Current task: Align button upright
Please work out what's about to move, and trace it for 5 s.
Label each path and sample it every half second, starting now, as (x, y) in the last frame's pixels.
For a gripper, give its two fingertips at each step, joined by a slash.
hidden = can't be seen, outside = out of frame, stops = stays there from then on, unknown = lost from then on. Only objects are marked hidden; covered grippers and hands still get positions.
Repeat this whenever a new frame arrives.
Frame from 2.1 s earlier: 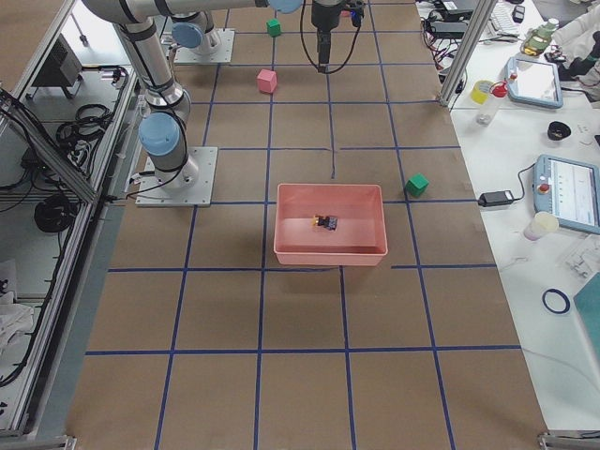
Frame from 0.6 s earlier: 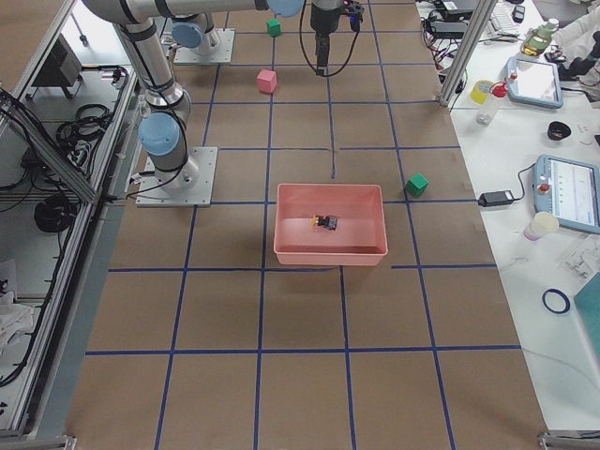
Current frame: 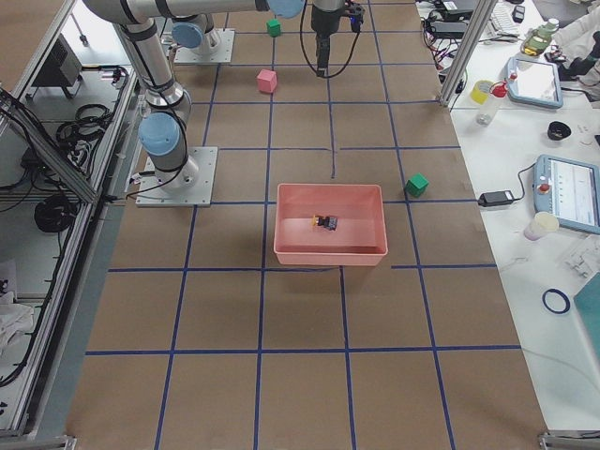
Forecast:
robot's right gripper: (319, 58)/(320, 76) (325, 67)/(325, 85) (331, 105)/(327, 124) (339, 151)/(337, 172) (338, 177)/(338, 199) (336, 196)/(335, 218) (334, 211)/(333, 233) (333, 215)/(333, 238) (332, 218)/(331, 240) (329, 225)/(329, 235) (331, 223)/(331, 233)

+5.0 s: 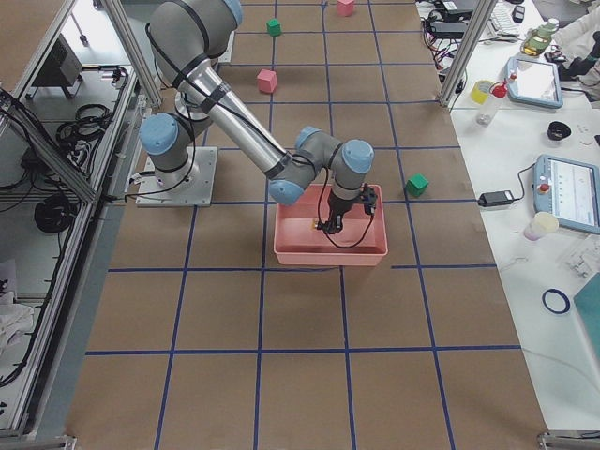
yellow-capped black push button: (325, 225) (327, 212) (335, 174) (344, 133) (348, 106) (347, 98) stops
robot's right gripper: (331, 224)/(331, 234) (334, 209)/(334, 219) (345, 181)/(347, 190) (356, 120)/(359, 128) (352, 99)/(355, 106) (350, 93)/(352, 100) (350, 90)/(352, 97) (353, 89)/(355, 96) (351, 90)/(353, 97) (350, 78)/(355, 93) (349, 74)/(354, 90)

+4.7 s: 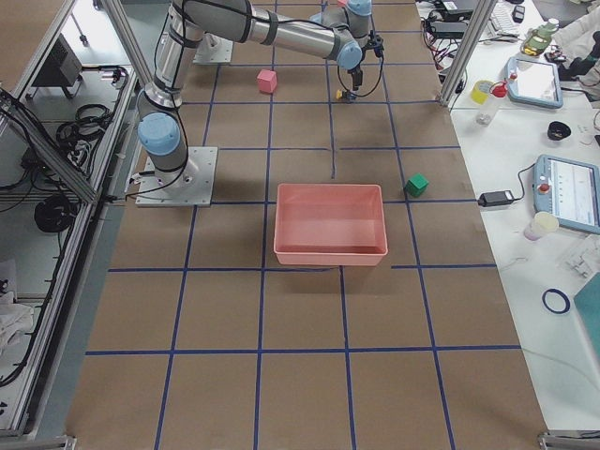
robot's left gripper: outside outside outside (337, 8)/(338, 20) (338, 32)/(340, 45) (338, 58)/(339, 71) (334, 78)/(334, 91) (338, 80)/(339, 94) (339, 78)/(342, 91) (340, 86)/(342, 98) (341, 90)/(341, 102)
robot's right gripper: (350, 75)/(355, 91) (347, 77)/(352, 95) (332, 66)/(335, 85) (325, 57)/(327, 76) (324, 56)/(326, 75) (323, 60)/(325, 80) (324, 63)/(326, 83) (323, 64)/(325, 83) (323, 64)/(325, 84) (316, 70)/(318, 88) (312, 71)/(315, 89)

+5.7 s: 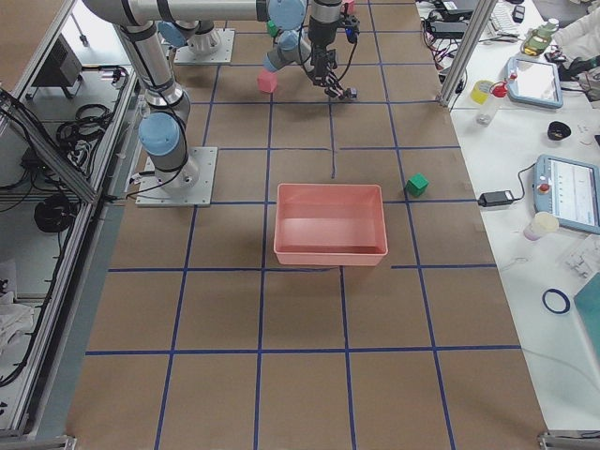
yellow-capped black push button: (348, 94) (355, 84) (350, 82) (343, 82) (338, 83) (336, 87) (333, 91) stops
robot's left gripper: (344, 92)/(344, 98) (351, 83)/(351, 89) (351, 76)/(353, 81) (341, 79)/(346, 83) (335, 82)/(343, 85) (332, 91)/(340, 92) (329, 91)/(338, 93) (326, 90)/(337, 93) (325, 82)/(344, 85) (336, 55)/(352, 57) (335, 20)/(340, 28)

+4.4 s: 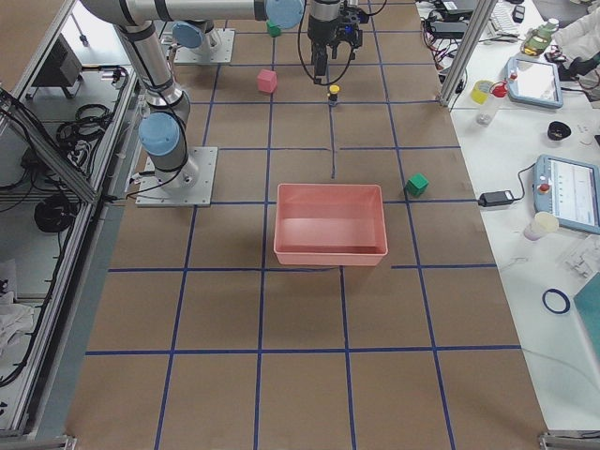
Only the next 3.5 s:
robot's left gripper: (334, 61)/(351, 62) (336, 27)/(344, 34) outside/(329, 0) outside outside outside outside outside

